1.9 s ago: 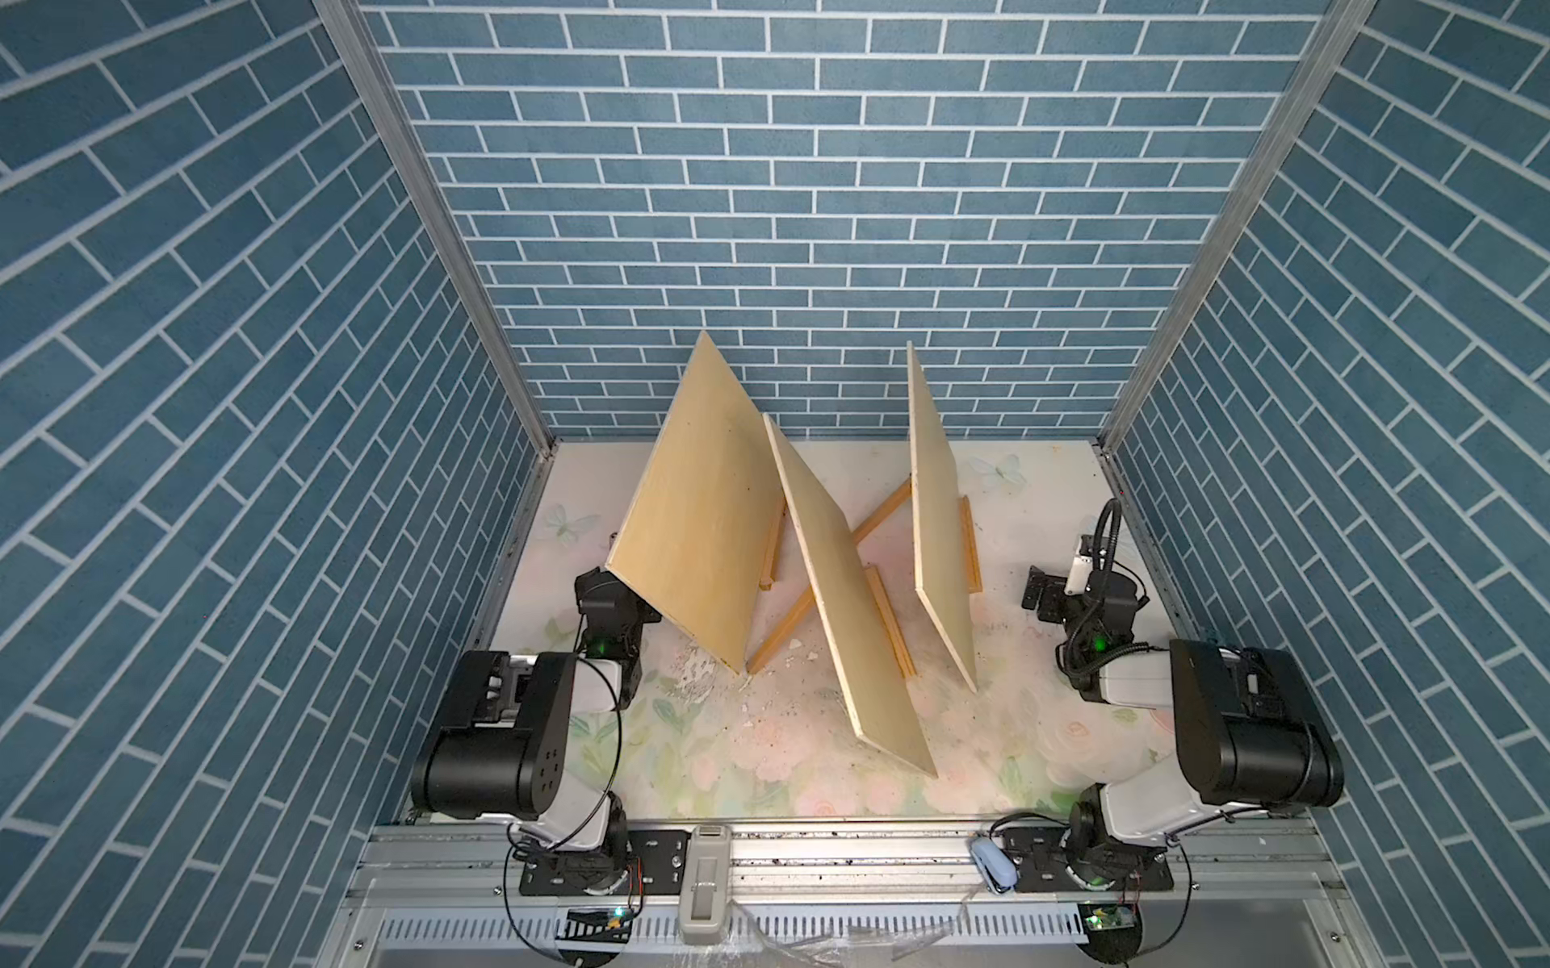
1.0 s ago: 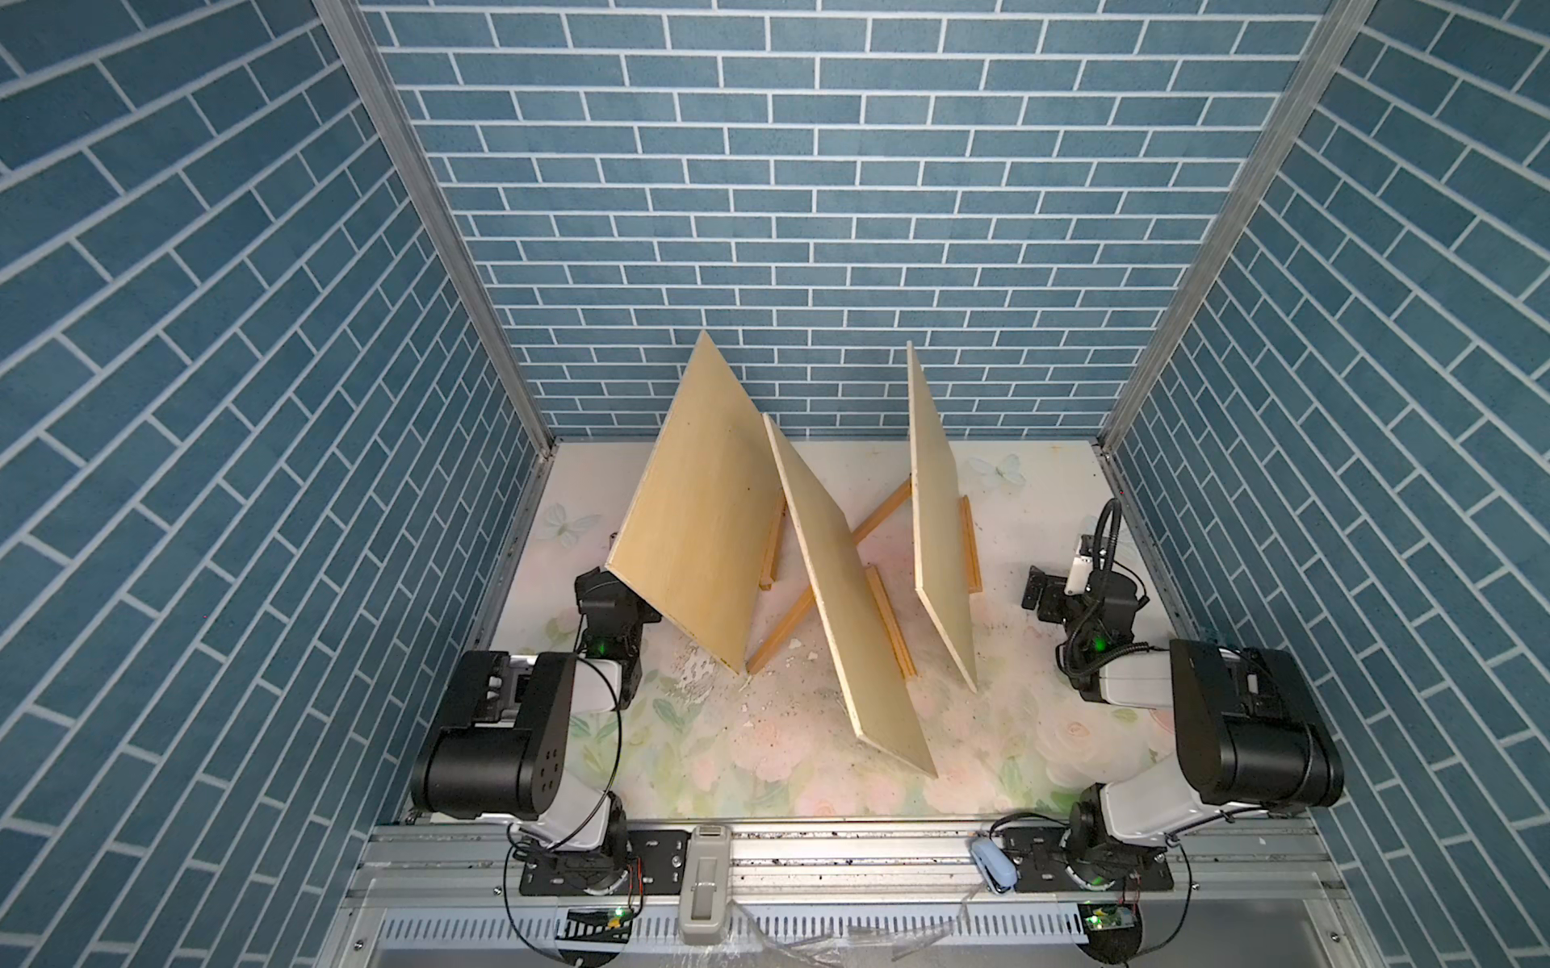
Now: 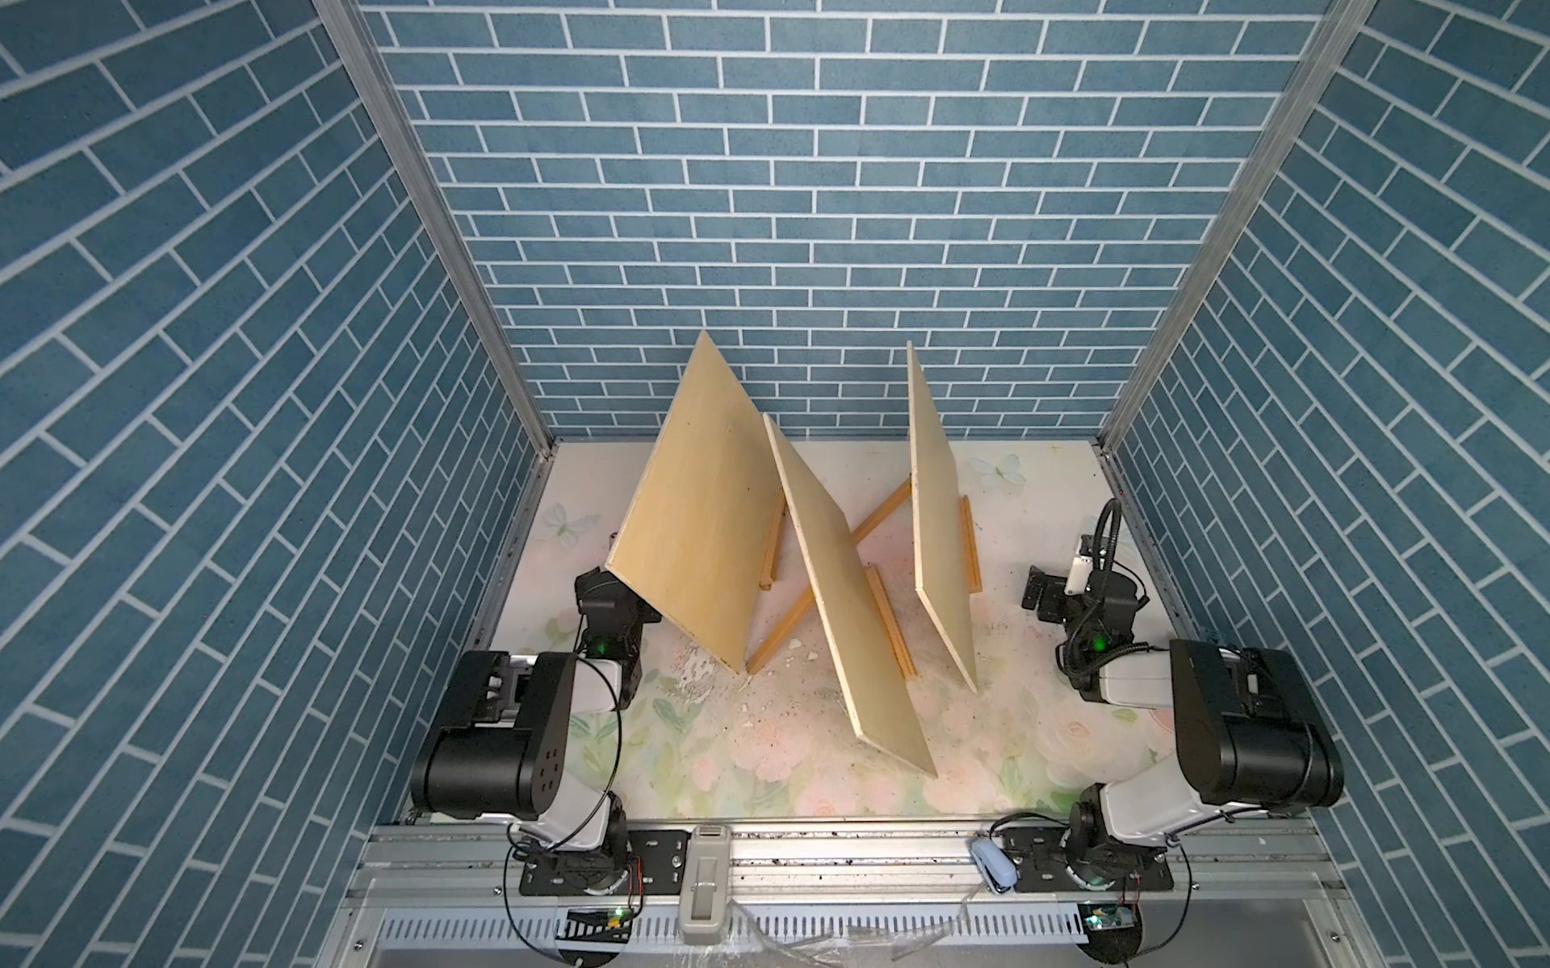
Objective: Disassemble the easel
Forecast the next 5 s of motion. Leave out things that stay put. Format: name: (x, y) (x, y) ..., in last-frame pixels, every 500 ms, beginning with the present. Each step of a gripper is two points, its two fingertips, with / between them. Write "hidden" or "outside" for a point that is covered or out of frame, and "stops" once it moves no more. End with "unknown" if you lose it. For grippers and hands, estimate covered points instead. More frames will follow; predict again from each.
left gripper: (649, 595)/(649, 610) (649, 595)/(649, 610) (649, 595)/(649, 610) (649, 595)/(649, 610) (649, 595)/(649, 610) (646, 595)/(647, 610) (538, 602)/(543, 618) (428, 557)/(437, 574) (511, 478)/(515, 500) (612, 457)/(614, 477) (667, 388)/(669, 408)
right gripper: (1029, 581)/(1024, 605) (1029, 581)/(1024, 605) (1029, 581)/(1024, 605) (1029, 581)/(1024, 605) (1029, 581)/(1024, 605) (1029, 581)/(1024, 605) (1031, 581)/(1026, 605) (1045, 557)/(1040, 581) (1063, 504)/(1061, 526) (1054, 480)/(1059, 499) (1029, 489)/(1036, 503)

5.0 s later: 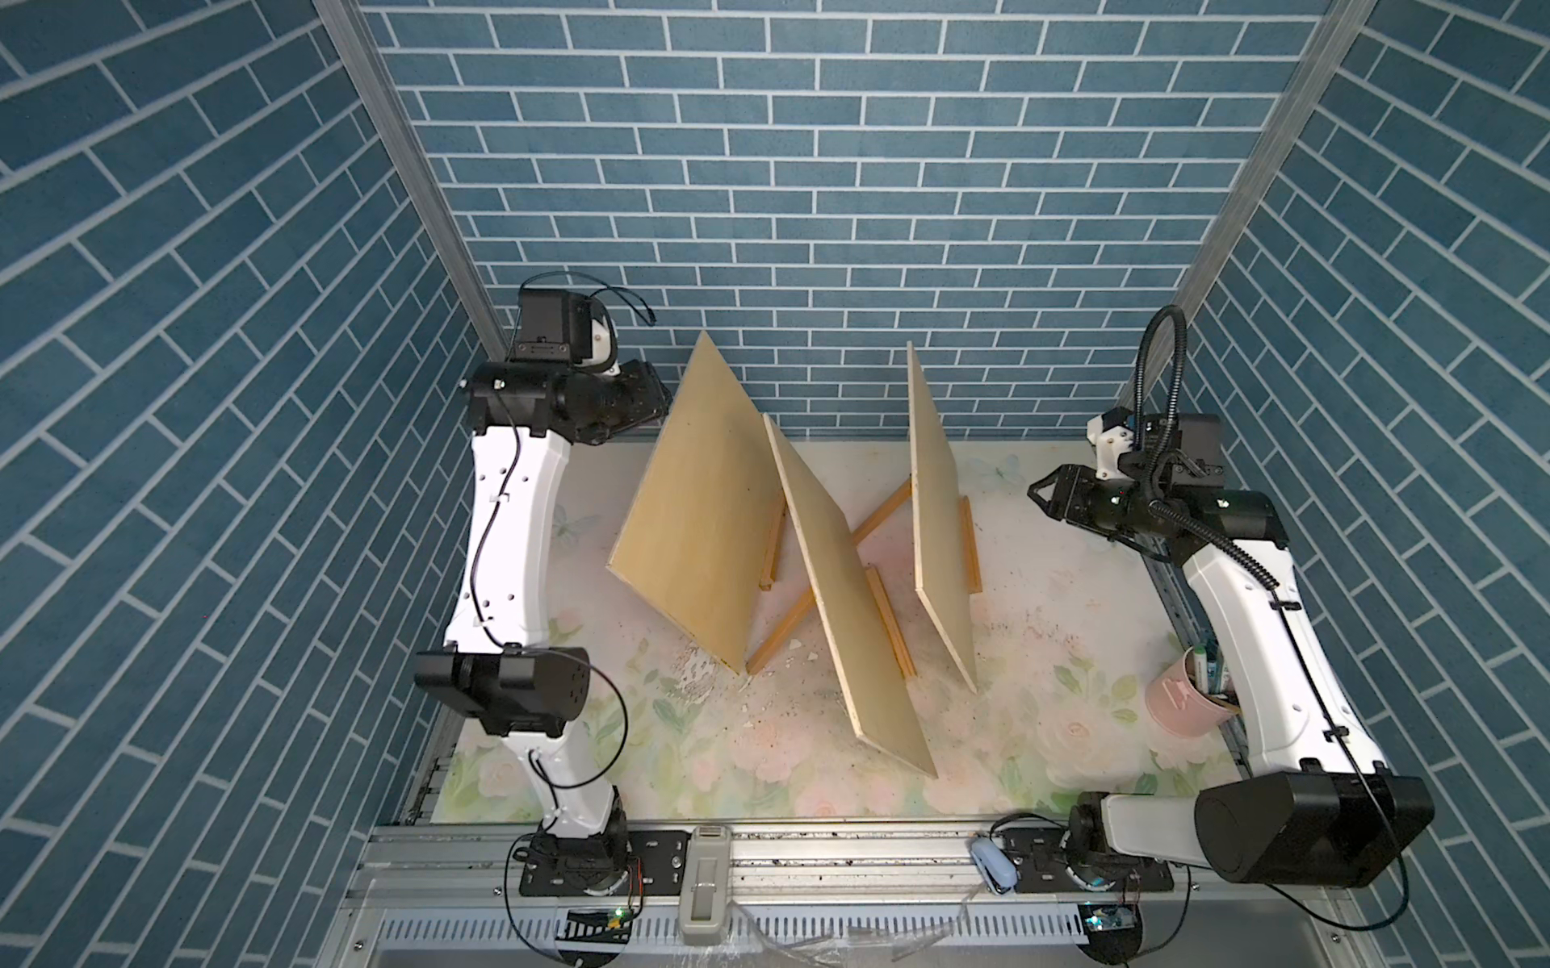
plywood board: (702, 506) (702, 506) (704, 506) (712, 506) (720, 506) (711, 495) (688, 474) (630, 503) (595, 531) (609, 554) (635, 536)
left gripper: (666, 387)/(669, 407) (678, 404)/(676, 426) (687, 406)/(683, 429) (697, 408)/(693, 429) (706, 410)/(703, 427) (701, 407)/(699, 422) (670, 404)/(667, 420) (611, 449)/(610, 466) (592, 470)/(592, 487) (619, 455)/(618, 470) (643, 445)/(641, 459)
right gripper: (1029, 489)/(1036, 503) (1027, 489)/(1034, 503) (1025, 491)/(1032, 505) (1023, 493)/(1030, 507) (1021, 494)/(1028, 508) (1018, 496)/(1025, 511) (1015, 499)/(1023, 513) (1013, 499)/(1020, 513) (1012, 499)/(1020, 514) (1012, 507)/(1020, 522) (1012, 518)/(1020, 533)

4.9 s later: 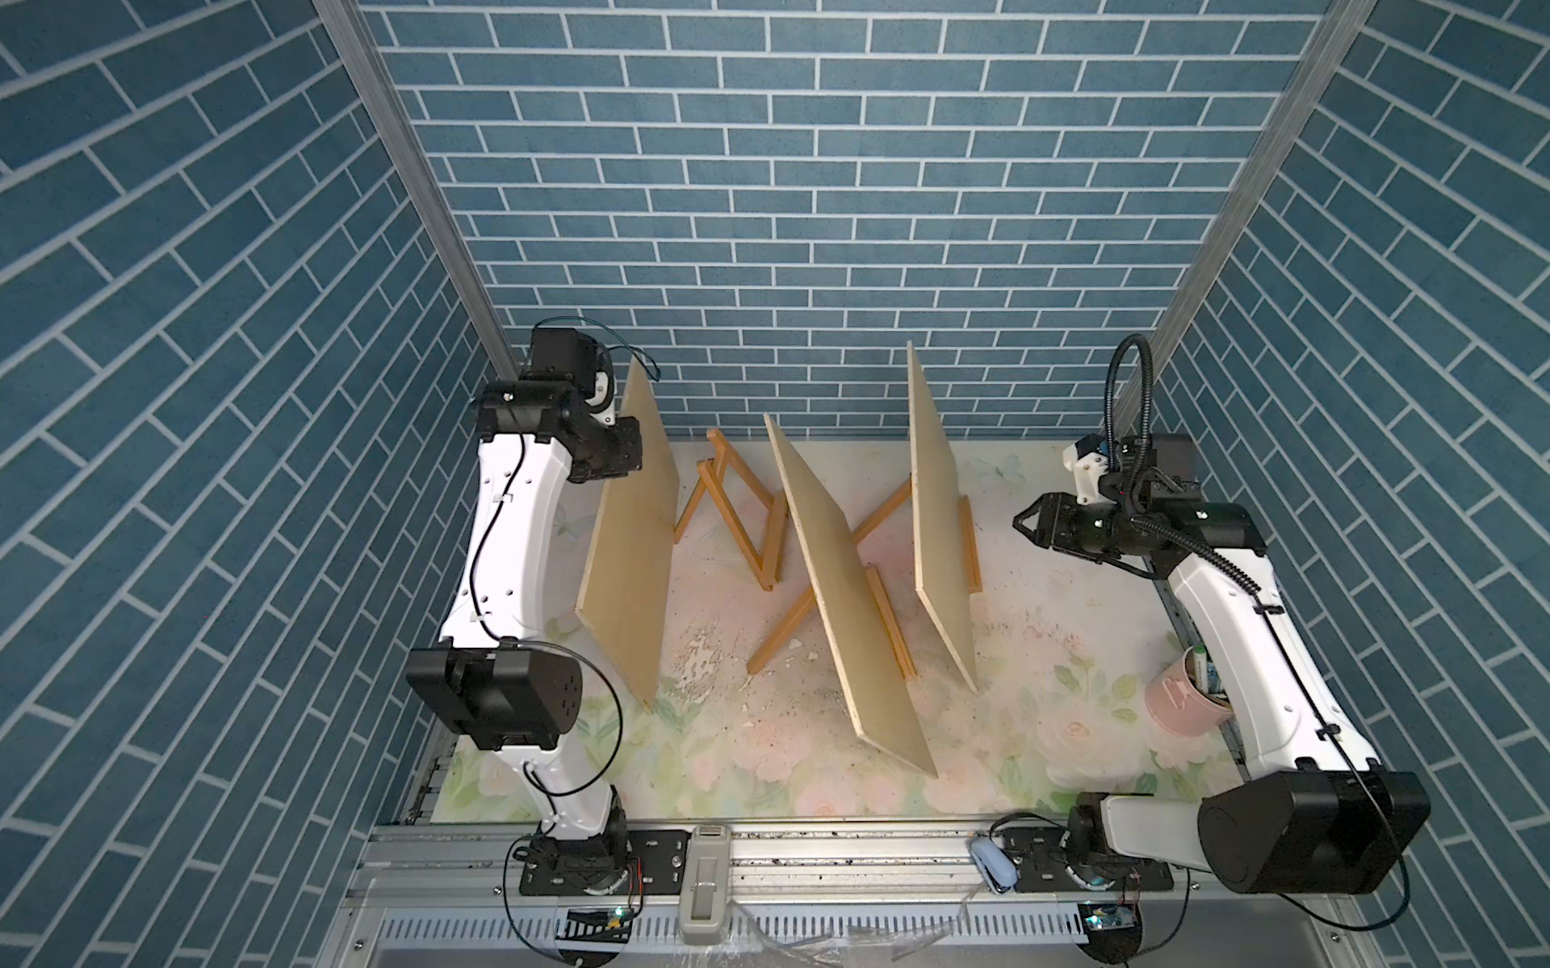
plywood board: (632, 535) (657, 541) (669, 547) (663, 552) (659, 556) (659, 559) (657, 580) stops
left gripper: (642, 443)/(639, 457) (650, 459)/(649, 472) (648, 473)/(647, 484) (630, 484)/(629, 493) (616, 493)/(615, 503) (613, 503)/(610, 513) (591, 503)/(591, 522) (630, 472)/(630, 489) (702, 467)/(701, 487) (745, 463)/(743, 485) (753, 459)/(751, 481)

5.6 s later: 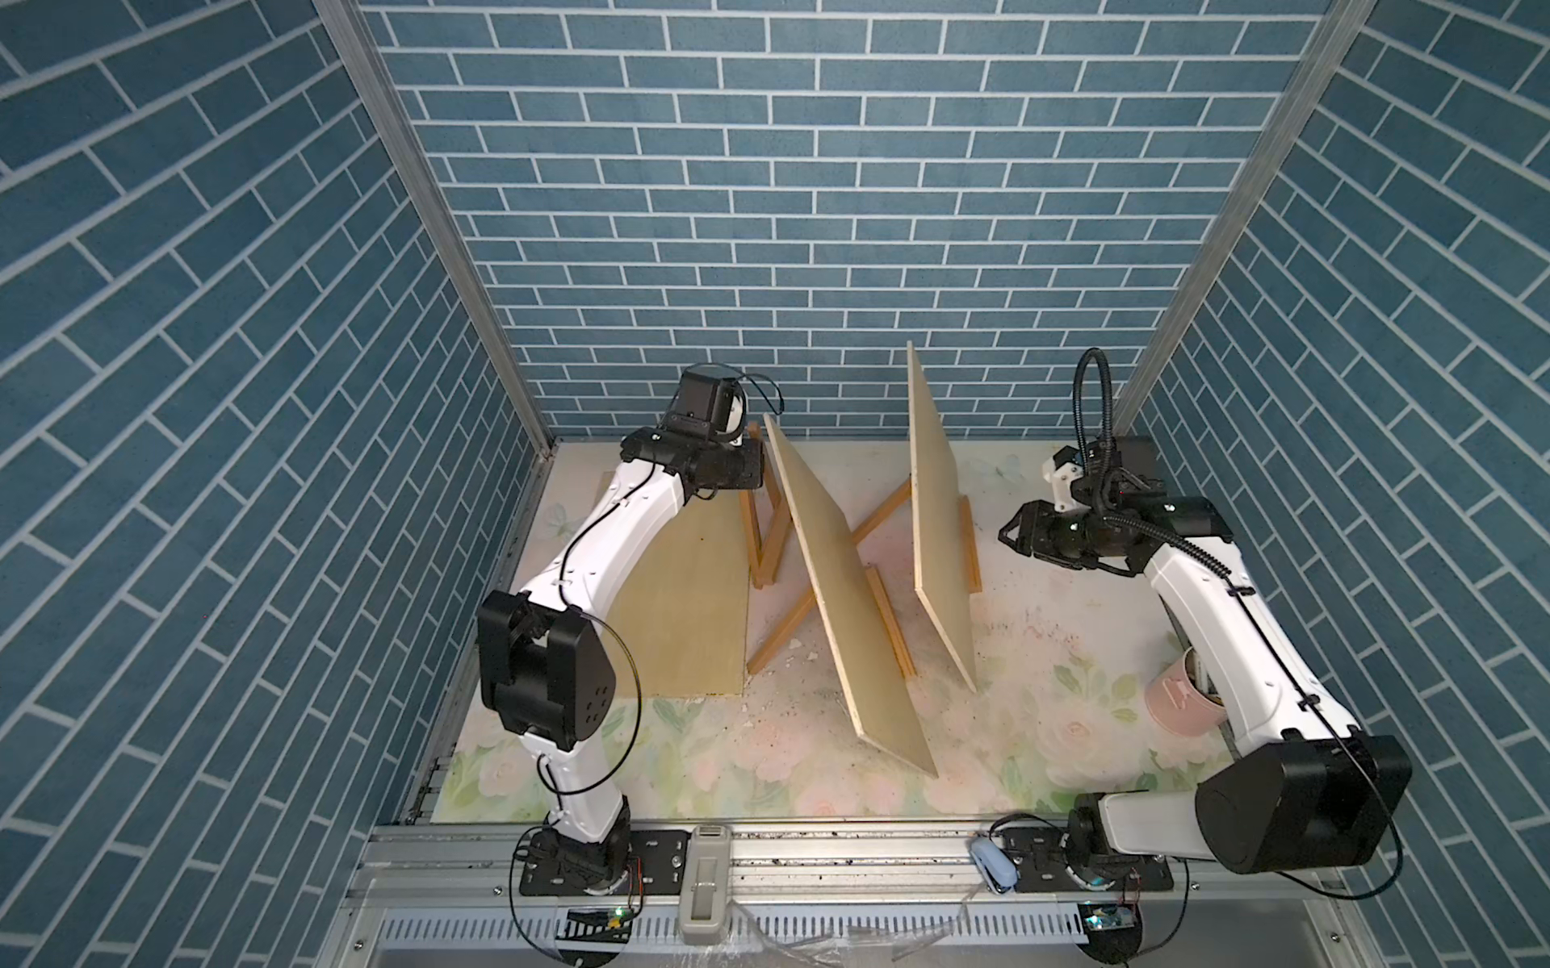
small wooden easel: (765, 506) (770, 506) (743, 495) (695, 484) (653, 500) (672, 543) (688, 555) (697, 561) (700, 566) (704, 561) (764, 480)
left gripper: (763, 455)/(760, 477) (763, 462)/(760, 474) (742, 453)/(739, 467) (691, 454)/(689, 470) (627, 479)/(622, 497) (619, 509)/(612, 528) (638, 516)/(631, 533) (649, 520)/(642, 537) (651, 518)/(644, 537) (651, 513)/(639, 545) (604, 509)/(592, 556)
right gripper: (998, 528)/(1005, 542) (998, 525)/(1005, 540) (999, 525)/(1007, 540) (1001, 518)/(1009, 534) (962, 490)/(959, 512) (812, 480)/(792, 516) (746, 498)/(728, 523) (707, 501)/(690, 525) (705, 508)/(695, 520) (710, 503)/(700, 516) (784, 433)/(777, 446)

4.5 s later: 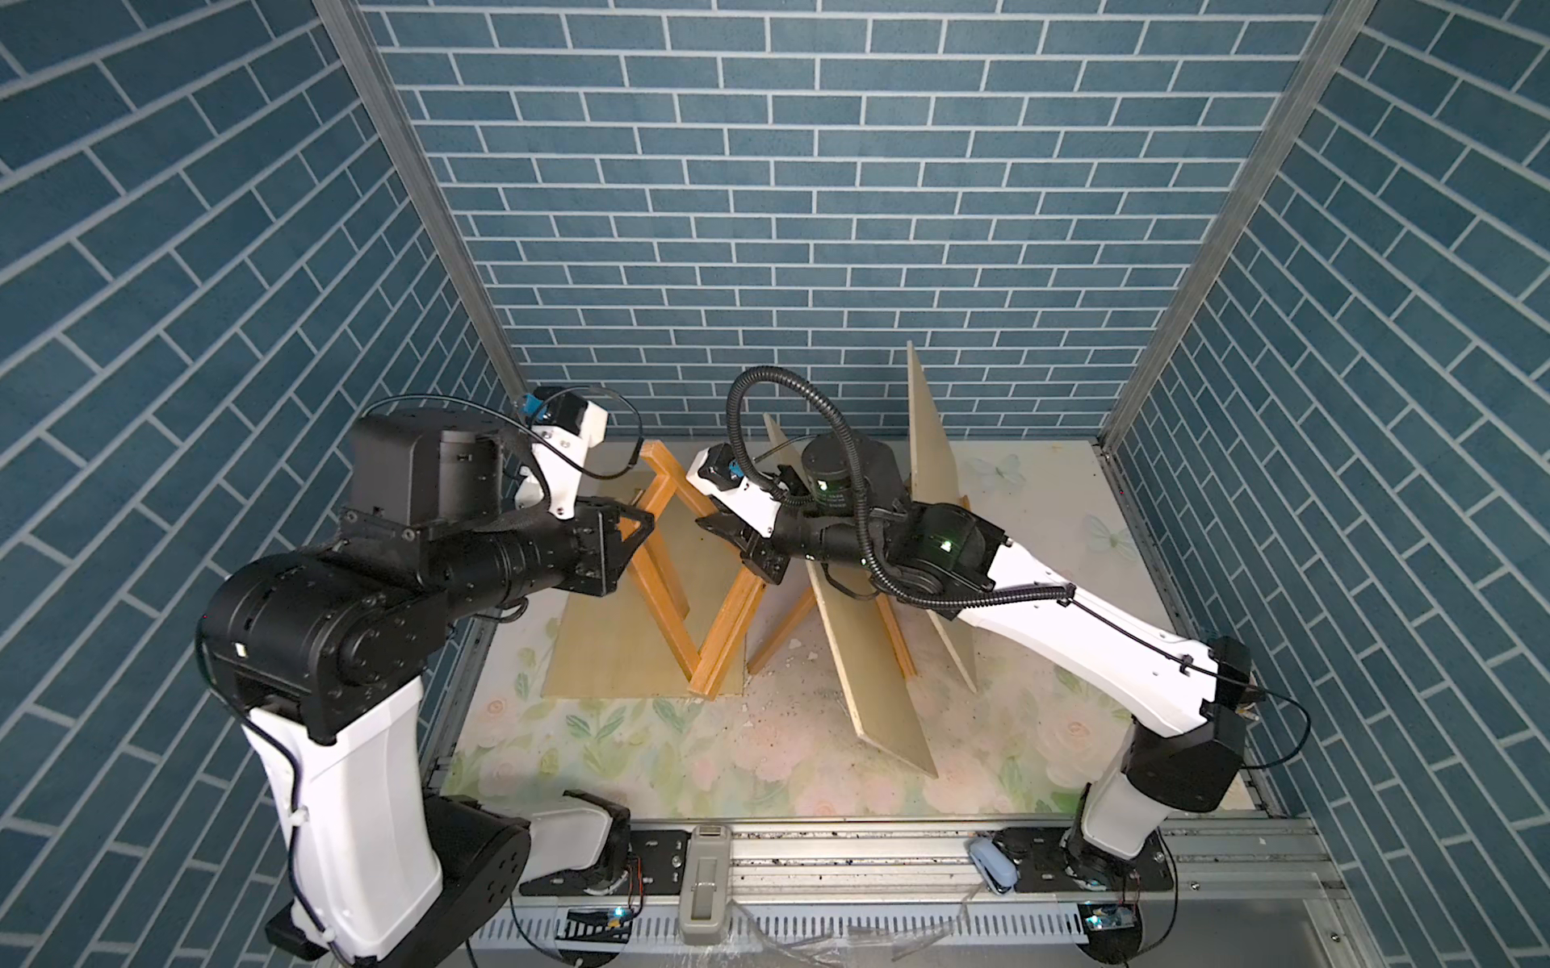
small wooden easel: (700, 566) (760, 486) (841, 416) (1066, 414) (1108, 468) (1118, 504) (1098, 524) (1076, 517) (1063, 516) (1061, 528) (1070, 514)
left gripper: (654, 513)/(642, 544) (607, 509)/(595, 555) (575, 499)/(563, 555) (642, 445)/(630, 491) (658, 427)/(651, 462) (666, 415)/(660, 443) (666, 407)/(659, 434) (666, 405)/(659, 430) (662, 404)/(656, 428) (654, 411)/(649, 436) (648, 417)/(643, 441)
right gripper: (705, 508)/(695, 520) (779, 438)/(772, 450) (874, 382)/(869, 395) (1112, 416)/(1107, 436) (1136, 459)/(1130, 475) (1140, 484)/(1133, 499) (1125, 493)/(1117, 508) (1100, 486)/(1094, 500) (1081, 484)/(1076, 499) (1070, 499)/(1068, 513) (1078, 487)/(1074, 502)

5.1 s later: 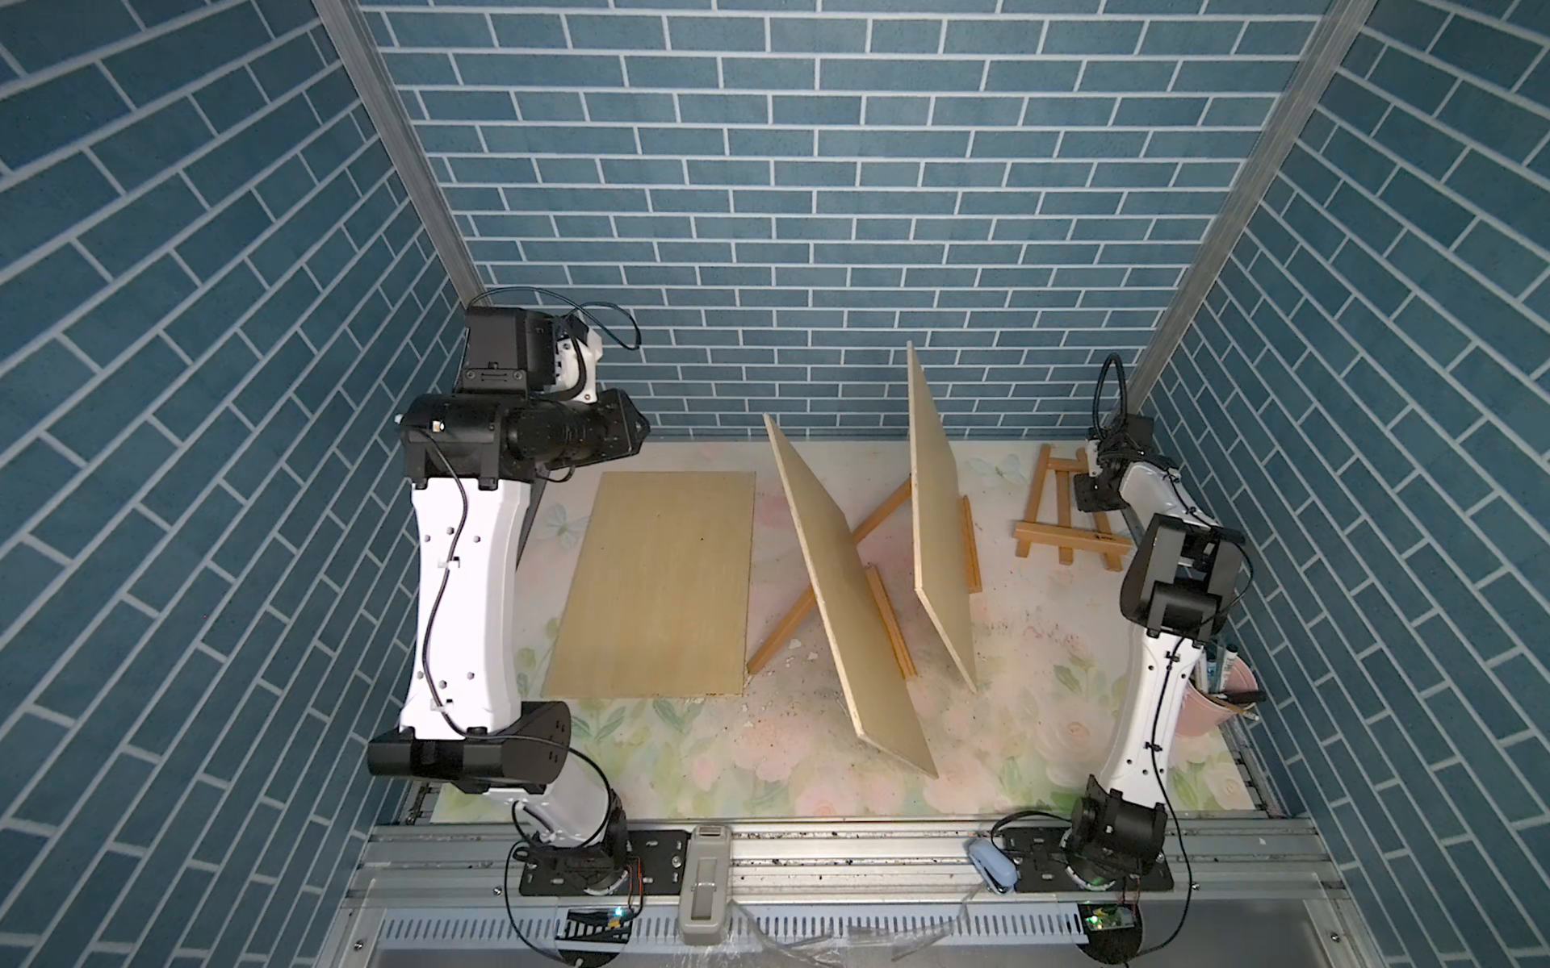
left gripper: (647, 419)/(642, 443) (653, 425)/(646, 447) (659, 436)/(649, 457) (724, 461)/(716, 486) (793, 489)/(785, 518) (819, 504)/(807, 533) (826, 511)/(811, 537) (828, 520)/(814, 542) (828, 520)/(816, 537) (832, 515)/(820, 532) (836, 507)/(824, 524)
right gripper: (1080, 484)/(1075, 499) (1084, 478)/(1079, 499) (1100, 453)/(1095, 477) (1090, 480)/(1086, 505) (1070, 509)/(1068, 533) (1033, 515)/(1033, 535) (1017, 513)/(1022, 530) (1012, 513)/(1017, 530) stops

